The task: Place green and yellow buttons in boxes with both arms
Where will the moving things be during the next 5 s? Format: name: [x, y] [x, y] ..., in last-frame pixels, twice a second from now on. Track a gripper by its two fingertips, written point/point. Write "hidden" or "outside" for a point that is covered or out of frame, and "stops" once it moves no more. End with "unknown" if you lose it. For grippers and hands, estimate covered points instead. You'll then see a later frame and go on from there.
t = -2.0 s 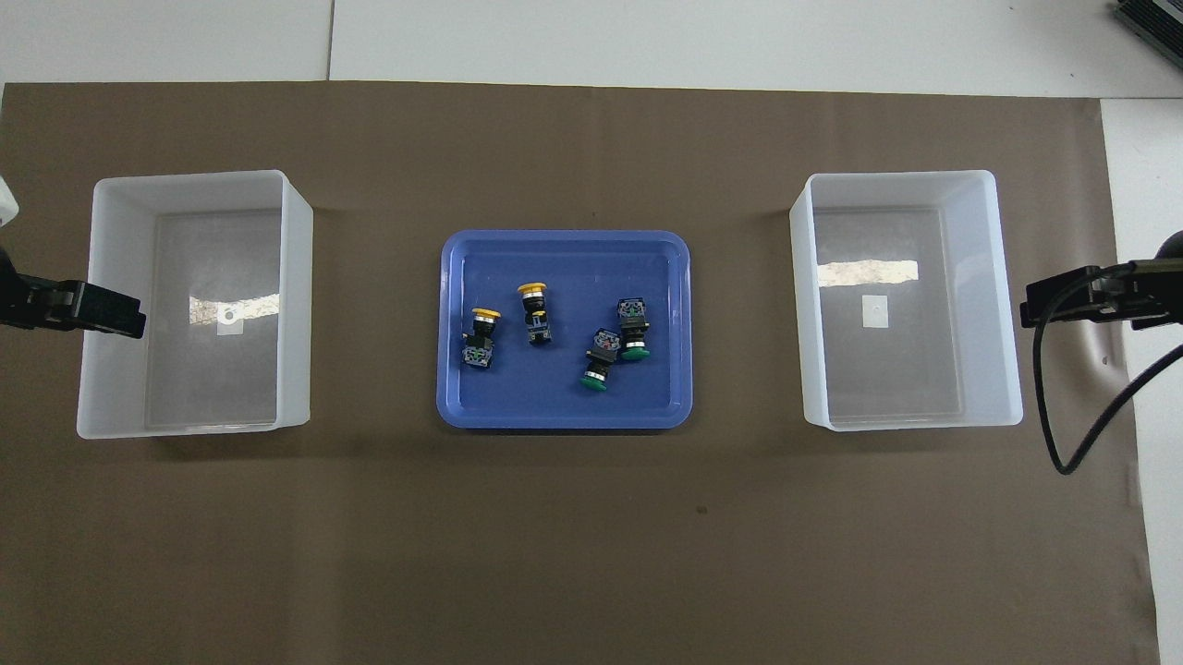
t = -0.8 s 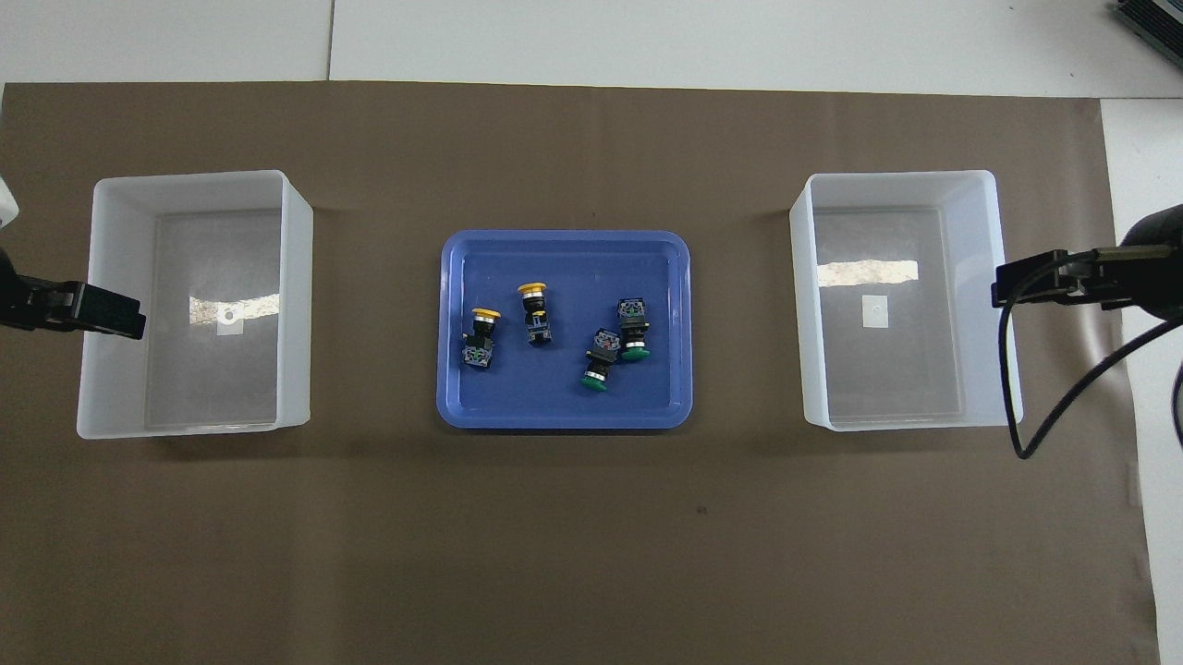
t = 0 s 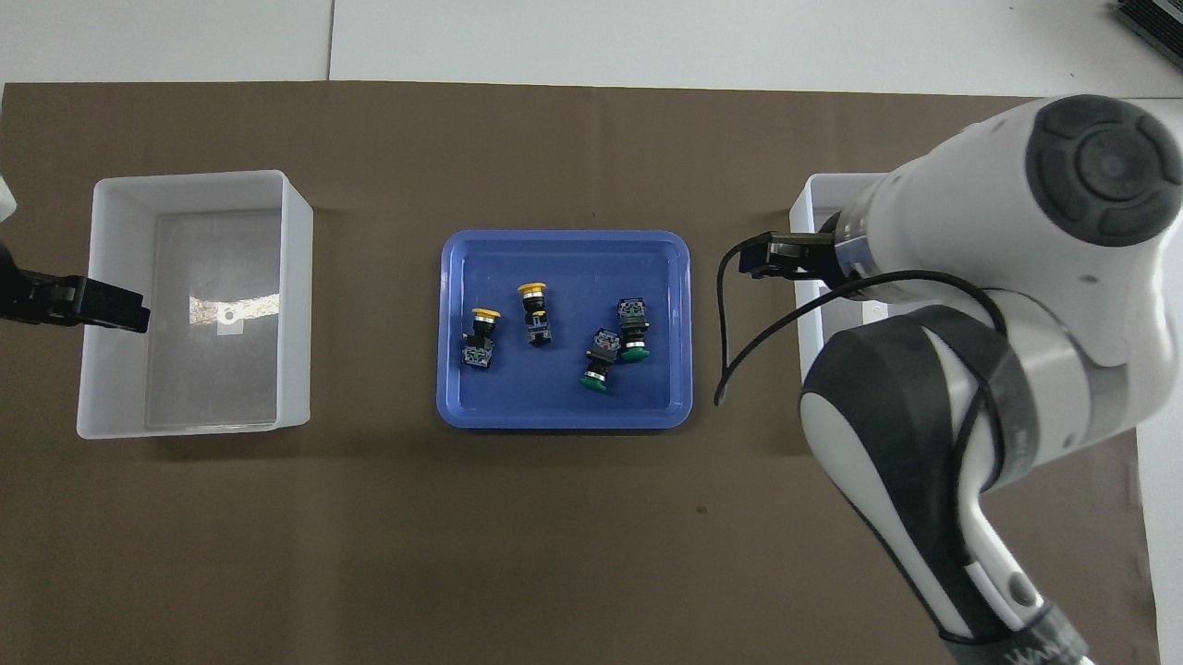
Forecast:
yellow push button: [481, 338] [481, 338] [481, 338] [481, 338] [481, 338] hidden hidden hidden hidden [279, 252] [164, 221]
green push button: [632, 329] [632, 329] [632, 329] [632, 329] [652, 296] [790, 232] [896, 234] [933, 250] [896, 280] stops
robot's left gripper: [139, 318]/[39, 311] [142, 319]/[42, 312] [262, 319]/[172, 305] [407, 328]/[331, 322] [443, 337]/[373, 331] [502, 352]/[437, 347] [523, 357]/[460, 355] [504, 353]/[472, 353] [459, 320]/[430, 322] [297, 276]/[264, 277] [183, 241]/[149, 240]
robot's right gripper: [731, 273]/[656, 263] [677, 292]/[610, 285] [667, 310]/[606, 305] [651, 322]/[616, 319] [668, 292]/[639, 288] [803, 220]/[768, 213] [945, 234]/[910, 233] [922, 267]/[892, 266] [930, 262]/[874, 259] [887, 251]/[815, 242] [719, 304]/[651, 288]

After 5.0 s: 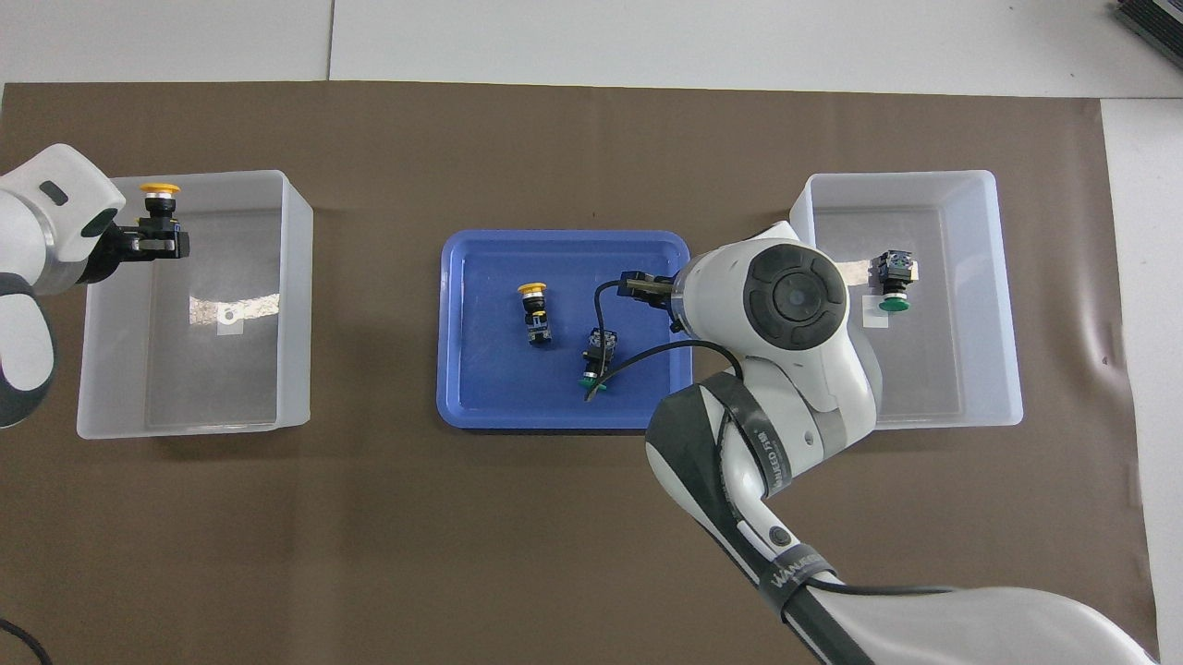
yellow push button: [159, 220] [187, 239] [232, 241] [240, 233] [240, 233] hidden [240, 233] [240, 233] [240, 233] [240, 233] hidden
yellow push button: [534, 312] [534, 312] [534, 312] [534, 312] [534, 312] [534, 312] [534, 312] hidden hidden hidden [301, 230]
green push button: [599, 360] [599, 360] [599, 360] hidden [649, 333] [865, 309] [900, 317] [875, 329] stops
robot's left gripper: [179, 240]/[145, 240] [198, 257]/[167, 255] [248, 257]/[220, 254] [253, 239]/[192, 233] [247, 238]/[174, 227] [362, 252]/[289, 249] [505, 301]/[438, 310] [564, 313]/[503, 329] [556, 322]/[528, 329] [490, 292]/[466, 298] [311, 244]/[286, 249]
robot's right gripper: [714, 305]/[645, 290] [648, 335]/[585, 321] [632, 349]/[577, 340] [623, 341]/[596, 335] [766, 280]/[733, 272] [932, 279]/[899, 277] [908, 310]/[880, 307] [902, 316]/[866, 311] [933, 293]/[867, 284] [1003, 274]/[924, 264] [1098, 295]/[1000, 286]

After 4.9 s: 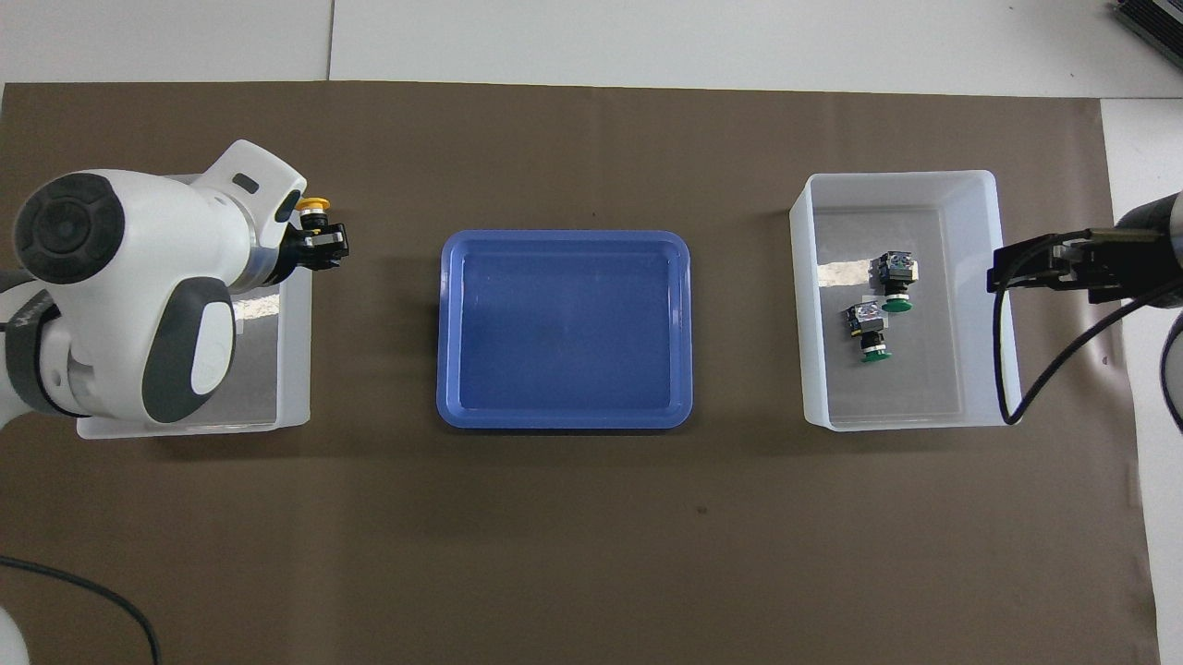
yellow push button: [318, 233] [179, 211] [174, 222] [183, 224] [196, 258] stops
robot's left gripper: [333, 248]/[308, 254] [190, 228]/[163, 230] [176, 242]/[150, 241] [200, 242]/[176, 240] [218, 237]/[170, 233] [223, 234]/[153, 227] [193, 284]/[115, 277] [224, 317]/[136, 313] [191, 291]/[91, 285] [173, 296]/[74, 292] [159, 315]/[61, 306]
robot's right gripper: [1091, 289]/[994, 280] [1097, 310]/[1000, 305] [1128, 314]/[1025, 312] [1135, 317]/[1030, 317] [1131, 318]/[1027, 319] [1129, 325]/[1025, 320] [1118, 326]/[1014, 321] stops

